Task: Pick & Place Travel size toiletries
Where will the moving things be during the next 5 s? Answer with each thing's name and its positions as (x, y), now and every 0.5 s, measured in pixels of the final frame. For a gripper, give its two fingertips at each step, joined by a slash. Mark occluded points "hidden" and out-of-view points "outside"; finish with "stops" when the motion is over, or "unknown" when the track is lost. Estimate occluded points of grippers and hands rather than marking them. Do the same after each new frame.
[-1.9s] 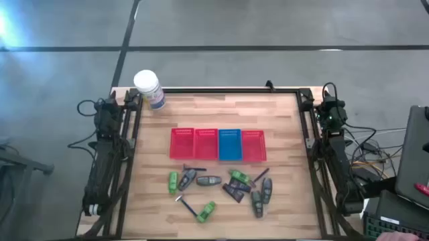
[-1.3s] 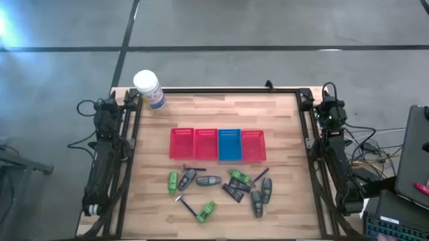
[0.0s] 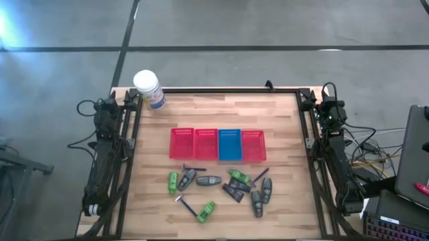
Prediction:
gray roll-on bottle: (267, 190) (267, 190) (267, 190) (267, 190) (267, 190) (267, 190) (268, 191) (271, 192) (259, 155) (260, 143) (254, 146)
robot's right gripper: (312, 91)/(321, 91) (301, 93)/(302, 97) (287, 103)/(283, 106) (277, 142)/(282, 147) (273, 172)/(282, 173) (264, 182)/(274, 183) (262, 187)/(274, 187) (265, 187)/(273, 187) (254, 144)/(261, 143) (252, 139)/(260, 137) (249, 140)/(259, 138)

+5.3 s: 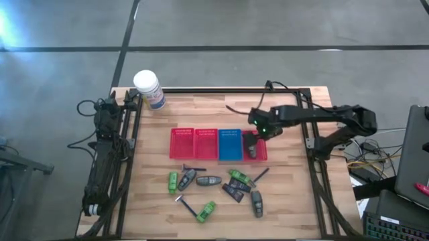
gray roll-on bottle: (257, 204) (259, 203) (260, 203) (262, 203) (263, 170) (265, 137) (261, 142) (257, 145) hidden hidden hidden
robot's right gripper: (249, 145)/(260, 141) (254, 184)/(268, 180) (248, 204)/(261, 201) (256, 201)/(264, 198) (259, 163)/(267, 162) (257, 134)/(264, 132) (257, 139)/(257, 131) (257, 143)/(252, 136) (257, 148)/(250, 142) (258, 153)/(250, 146) (263, 154)/(253, 143)

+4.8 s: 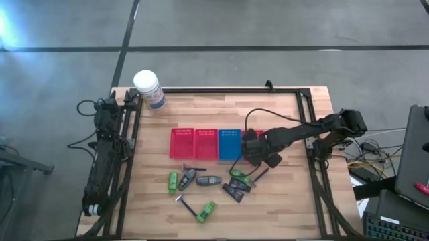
robot's left gripper: (115, 92)/(127, 92) (115, 92)/(127, 92) (115, 92)/(127, 92) (115, 92)/(127, 92) (115, 92)/(127, 92) (128, 89)/(131, 86) (151, 96)/(152, 98) (153, 141)/(158, 144) (158, 167)/(166, 170) (159, 180)/(170, 182) (167, 183)/(178, 186)
robot's right gripper: (260, 155)/(251, 145) (261, 155)/(258, 139) (254, 166)/(260, 154) (253, 165)/(258, 155) (253, 163)/(258, 154) (253, 162)/(258, 154) (255, 162)/(259, 154) (256, 162)/(260, 154) (256, 162)/(262, 153) (260, 163)/(265, 152) (261, 160)/(265, 150)

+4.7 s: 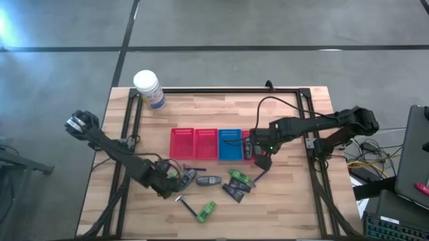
small green bottle: (173, 182) hidden hidden hidden hidden (180, 141) (181, 141) (182, 146) hidden (183, 148) (183, 148)
robot's left gripper: (163, 183)/(174, 186) (168, 177)/(179, 179) (166, 177)/(177, 178) (167, 178)/(178, 179) (170, 180)/(176, 181) (178, 140)/(183, 141) (178, 135)/(184, 136) (178, 136)/(188, 138) (189, 159)/(195, 167) (195, 174)/(198, 185) (206, 192)/(210, 202)
robot's right gripper: (260, 162)/(265, 151) (261, 159)/(265, 150) (261, 158)/(264, 149) (260, 159)/(265, 148) (260, 158)/(264, 147) (260, 157)/(264, 148) (259, 156)/(264, 147) (258, 156)/(264, 145) (258, 156)/(264, 144) (260, 159)/(264, 147) (268, 150)/(271, 139)

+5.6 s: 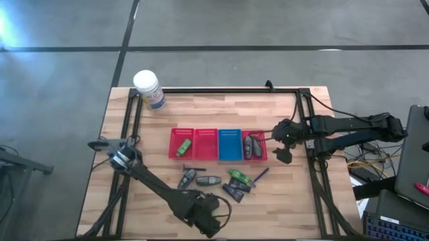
small green bottle: hidden (212, 215) (213, 210) (199, 172) (181, 142) (180, 143) hidden hidden (179, 145) stops
small green bottle: (240, 177) (240, 177) (240, 177) (240, 177) (240, 177) (240, 177) (240, 177) hidden hidden hidden (225, 148)
robot's left gripper: (206, 208)/(213, 219) (203, 211)/(212, 222) (202, 209)/(207, 217) (195, 169)/(203, 171) (177, 148)/(185, 147) (174, 146)/(183, 146) (180, 140)/(188, 146) (173, 134)/(181, 142) (170, 134)/(177, 141) (179, 134)/(183, 144) (204, 136)/(202, 146)
robot's right gripper: (273, 152)/(275, 139) (272, 152)/(275, 139) (271, 152)/(274, 139) (271, 152)/(273, 139) (269, 155)/(271, 142) (256, 163)/(258, 152) (250, 180)/(252, 166) (240, 180)/(243, 168) (243, 181)/(245, 173) (240, 175)/(240, 170) (225, 151)/(227, 148)

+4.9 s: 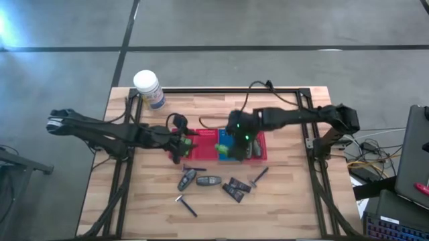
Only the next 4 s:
small green bottle: (225, 150) (222, 143) (213, 136) (203, 130) (185, 138) (184, 144) stops
dark navy tube: (240, 185) (240, 185) (240, 185) (240, 185) (240, 185) (240, 185) hidden hidden (239, 165)
robot's left gripper: (200, 135)/(198, 145) (216, 134)/(214, 144) (224, 138)/(222, 143) (207, 130)/(207, 135) (182, 142)/(186, 144) (179, 146)/(186, 147) (185, 150)/(192, 158) (184, 150)/(189, 159) (180, 151)/(184, 160)
robot's right gripper: (228, 156)/(229, 153) (224, 147)/(226, 145) (224, 148)/(226, 145) (233, 142)/(238, 134) (237, 124)/(247, 117) (237, 142)/(243, 131) (245, 185)/(246, 170) (244, 191)/(247, 178) (242, 178)/(243, 174)

